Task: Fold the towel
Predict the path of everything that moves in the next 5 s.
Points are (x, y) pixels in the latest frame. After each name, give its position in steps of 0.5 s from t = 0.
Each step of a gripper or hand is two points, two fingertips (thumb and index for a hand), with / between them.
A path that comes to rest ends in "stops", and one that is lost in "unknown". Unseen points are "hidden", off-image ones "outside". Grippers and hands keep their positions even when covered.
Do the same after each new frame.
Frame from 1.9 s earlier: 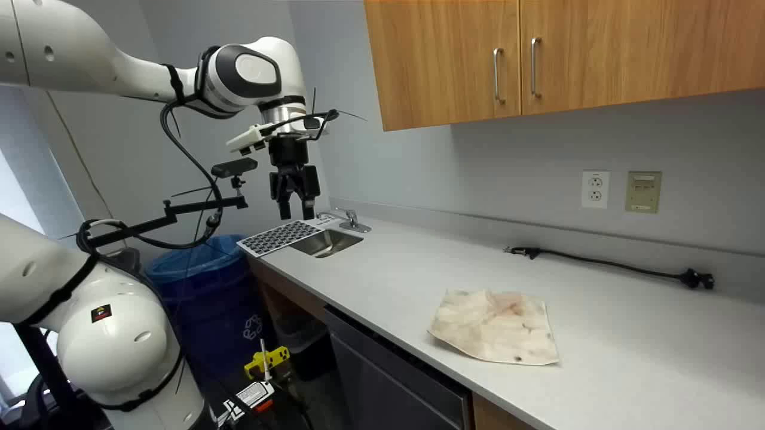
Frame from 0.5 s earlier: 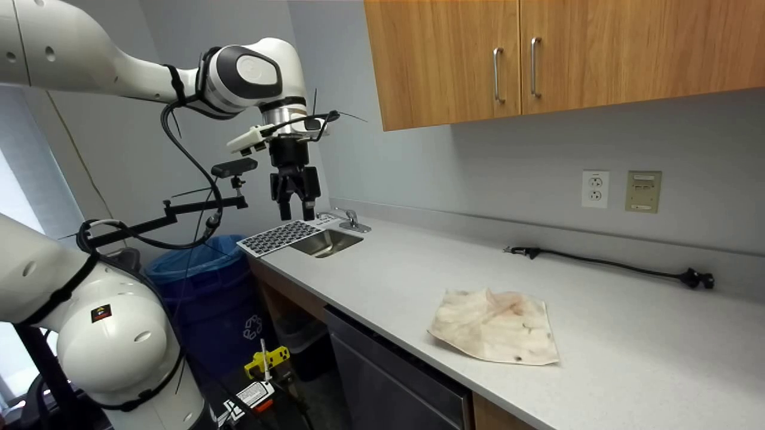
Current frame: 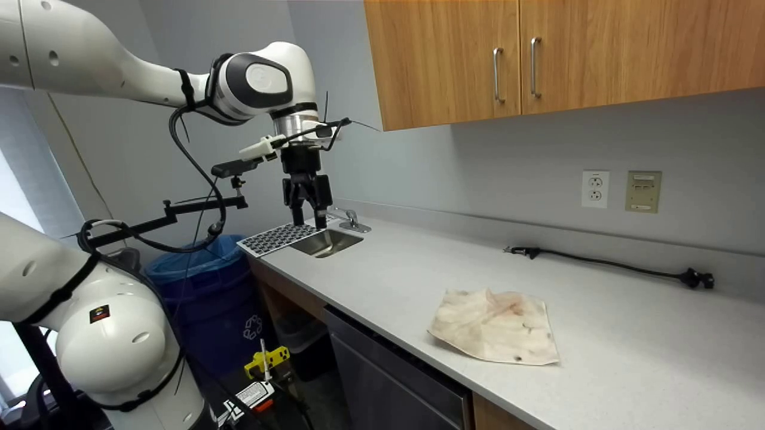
human hand: outside (17, 357)/(31, 363) outside outside outside outside outside outside outside outside (4, 325)/(12, 332)
gripper: (322, 227)/(301, 225) (355, 262)/(340, 253) (368, 290)/(360, 276) (368, 290)/(361, 276) (396, 302)/(392, 280) (412, 325)/(417, 297) (422, 338)/(435, 309) (437, 343)/(449, 317) (445, 338)/(449, 329) (442, 338)/(442, 337) (429, 350)/(429, 350)

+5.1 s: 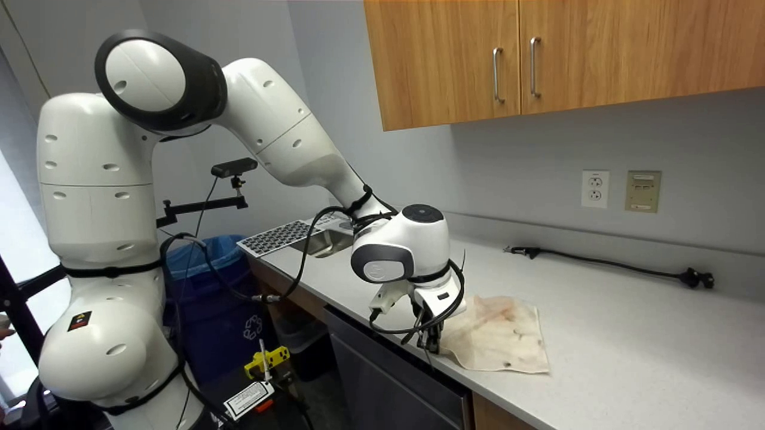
stained beige towel: (489, 334) (486, 324) (482, 313) (474, 310) (473, 316) stops
human hand: (4, 325)/(12, 332) (29, 306)/(40, 312) (50, 290)/(64, 295) (44, 300)/(63, 302) (46, 311)/(64, 312) (47, 306)/(65, 305) (44, 308)/(61, 307) (45, 311)/(63, 310) (34, 305)/(53, 303) (3, 328)/(12, 333) (2, 351)/(13, 360)
gripper: (434, 352)/(434, 352) (459, 324)/(460, 324) (453, 279)/(453, 279) (434, 284)/(434, 283) (426, 302)/(426, 302) (452, 301)/(452, 301) (454, 291)/(454, 290) (441, 291)/(441, 289) (440, 298)/(436, 286) (435, 296)/(431, 279) (442, 313)/(445, 290)

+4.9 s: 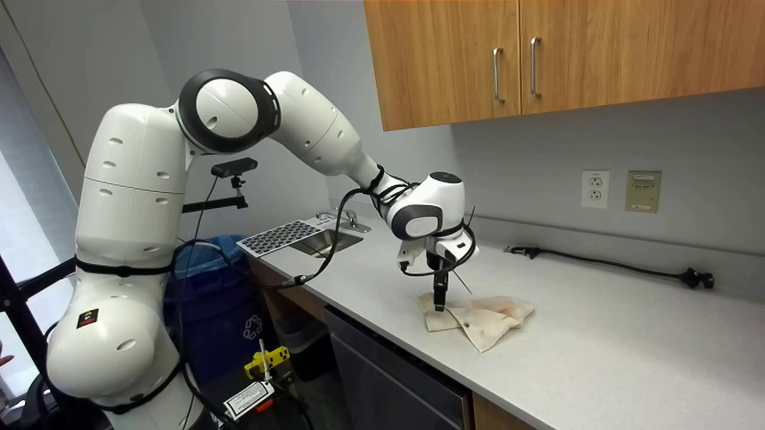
human hand: (1, 346)/(12, 357) (5, 375)/(19, 375) (7, 371)/(23, 371) (8, 374)/(23, 377) (8, 376)/(24, 382) (8, 375)/(23, 384) (5, 376)/(19, 385) (6, 376)/(19, 383) (6, 375)/(20, 382) (7, 374)/(21, 380) (14, 356)/(31, 359)
gripper: (440, 310)/(441, 288) (458, 328)/(466, 300) (453, 321)/(462, 292) (449, 328)/(460, 299) (458, 333)/(469, 304) (470, 327)/(483, 298) (464, 326)/(477, 298) (459, 329)/(473, 301) (464, 333)/(478, 305) (470, 337)/(483, 308) (478, 339)/(486, 319)

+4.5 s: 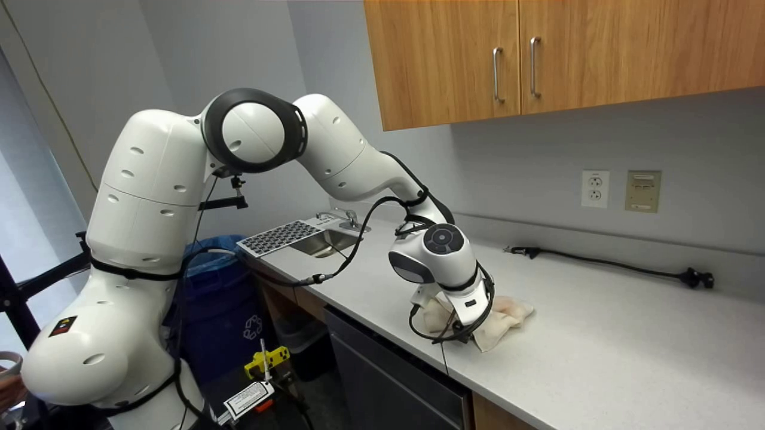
stained beige towel: (477, 318) (477, 317) (478, 315) (478, 314) (480, 309) (483, 304) (484, 303) (485, 310) stops
human hand: (7, 374)/(21, 380) (15, 355)/(31, 358) (22, 336)/(41, 336) (29, 318)/(50, 316) (33, 325)/(51, 324) (37, 331)/(52, 332) (39, 332)/(54, 334) (39, 318)/(58, 317) (14, 327)/(26, 331) outside outside
gripper: (471, 338)/(484, 308) (478, 339)/(486, 320) (484, 332)/(485, 331) (492, 329)/(492, 328) (501, 303)/(501, 302) (507, 278)/(507, 278) (493, 272)/(492, 267) (492, 282)/(490, 263) (472, 289)/(472, 265) (451, 306)/(454, 281) (441, 320)/(447, 294)

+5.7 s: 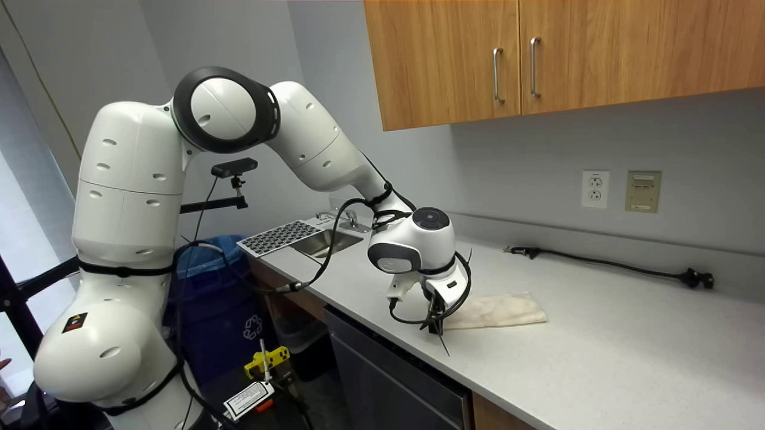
human hand: (1, 354)/(10, 361) (7, 358)/(23, 361) (11, 358)/(29, 362) outside outside outside outside (3, 329)/(8, 335) (8, 348)/(16, 355) (13, 367)/(25, 375) (17, 375)/(30, 385)
gripper: (439, 333)/(444, 305) (441, 331)/(446, 302) (442, 332)/(446, 304) (443, 328)/(447, 303) (444, 326)/(447, 307) (442, 322)/(443, 315) (435, 313)/(435, 312) (417, 301)/(417, 300) (438, 293)/(439, 292) (461, 310)/(461, 309) (470, 307)/(471, 305)

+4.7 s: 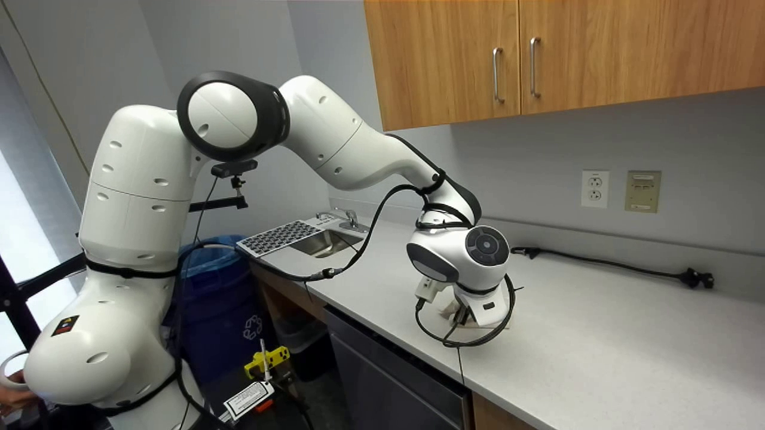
human hand: (16, 376)/(29, 385) (18, 372)/(31, 383) (20, 349)/(34, 359) (23, 337)/(37, 347) (21, 336)/(36, 346) (15, 338)/(30, 349) (14, 339)/(29, 350) (15, 341)/(29, 352) (14, 341)/(30, 351) (28, 329)/(50, 327) (8, 328)/(19, 336)
gripper: (464, 312)/(464, 311) (475, 306)/(477, 298) (477, 315)/(484, 290) (472, 307)/(479, 278) (463, 296)/(469, 269) (454, 297)/(459, 270) (446, 304)/(453, 278) (447, 300)/(450, 288) (446, 301)/(446, 301) (464, 299)/(464, 299) (469, 290)/(470, 289)

